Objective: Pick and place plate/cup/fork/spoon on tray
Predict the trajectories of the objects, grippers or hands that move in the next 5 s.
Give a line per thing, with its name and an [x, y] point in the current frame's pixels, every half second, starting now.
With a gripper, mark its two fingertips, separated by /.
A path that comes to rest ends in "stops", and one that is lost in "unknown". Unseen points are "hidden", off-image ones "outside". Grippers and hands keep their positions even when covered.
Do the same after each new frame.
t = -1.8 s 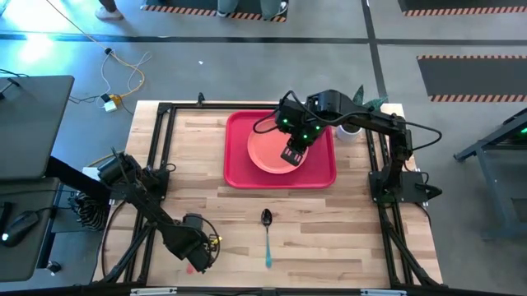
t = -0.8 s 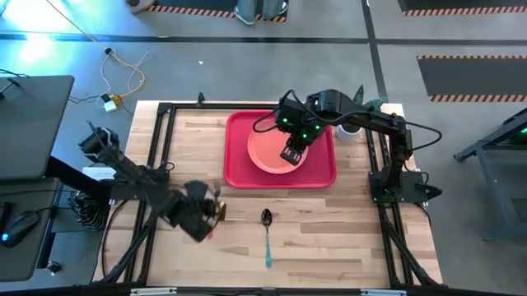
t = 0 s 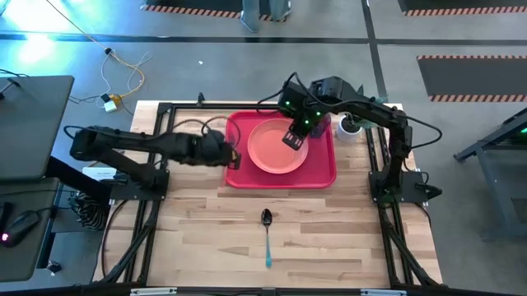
robot's left gripper: [228, 156]/[229, 156] [230, 132]/[231, 132] [238, 133]/[238, 133] [238, 143]/[239, 143] [238, 148]/[238, 148] [237, 149]/[238, 149] [237, 149]/[238, 149] [236, 145]/[238, 145] [231, 131]/[232, 131] [213, 130]/[214, 130] [202, 136]/[202, 137]
robot's right gripper: [294, 135]/[295, 133] [296, 126]/[298, 124] [298, 121]/[300, 119] [299, 119]/[301, 117] [299, 119]/[301, 117] [300, 119]/[302, 117] [300, 119]/[302, 117] [299, 122]/[301, 120] [294, 136]/[296, 134] [290, 166]/[293, 164] [289, 186]/[292, 186]

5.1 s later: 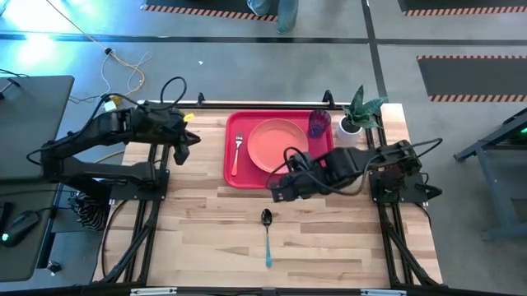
spoon with teal handle: [267, 238] [267, 238] [267, 238] [267, 238] [267, 238] [267, 236] [266, 235] [259, 229] [239, 205] [228, 177] [231, 149]
robot's left gripper: [200, 138]/[200, 140] [198, 143]/[198, 144] [198, 143]/[198, 144] [198, 143]/[198, 144] [198, 143]/[198, 144] [198, 143]/[198, 144] [198, 143]/[198, 144] [198, 143]/[198, 144] [198, 142]/[198, 144] [194, 129]/[195, 131] [188, 118]/[189, 119]
robot's right gripper: [287, 190]/[291, 189] [280, 206]/[283, 205] [274, 219]/[277, 218] [266, 228]/[273, 226] [263, 235]/[270, 233] [264, 235]/[270, 233] [267, 234]/[268, 234] [258, 229]/[258, 229] [235, 206]/[235, 206] [226, 177]/[226, 177] [228, 146]/[228, 146]

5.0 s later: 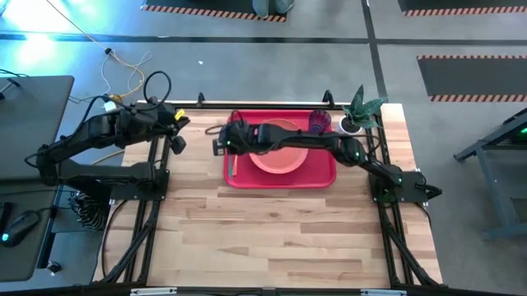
spoon with teal handle: [231, 150] [236, 127] [239, 116] [242, 128] [242, 145] [243, 152] stops
robot's right gripper: [228, 148]/[228, 148] [233, 121]/[233, 121] [237, 107]/[237, 107] [243, 121]/[243, 121] [240, 141]/[240, 141] [240, 149]/[240, 149] [242, 149]/[242, 149] [242, 151]/[242, 151] [243, 151]/[243, 151] [243, 149]/[245, 150] [234, 146]/[236, 146]

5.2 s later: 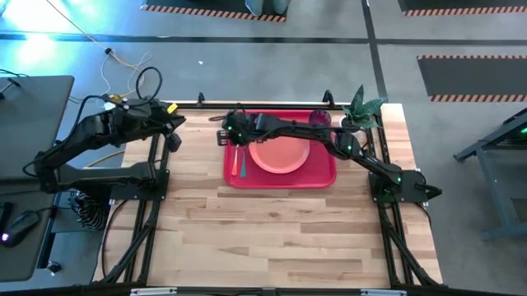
robot's left gripper: [184, 117]/[185, 118] [178, 129]/[178, 130] [178, 135]/[178, 136] [196, 142]/[196, 143] [205, 146]/[205, 147] stops
robot's right gripper: [232, 141]/[233, 141] [213, 138]/[214, 137] [201, 145]/[202, 144] [208, 129]/[209, 127] [253, 114]/[254, 112] [302, 112]/[302, 110] [321, 147]/[320, 145] [326, 164]/[325, 163] stops

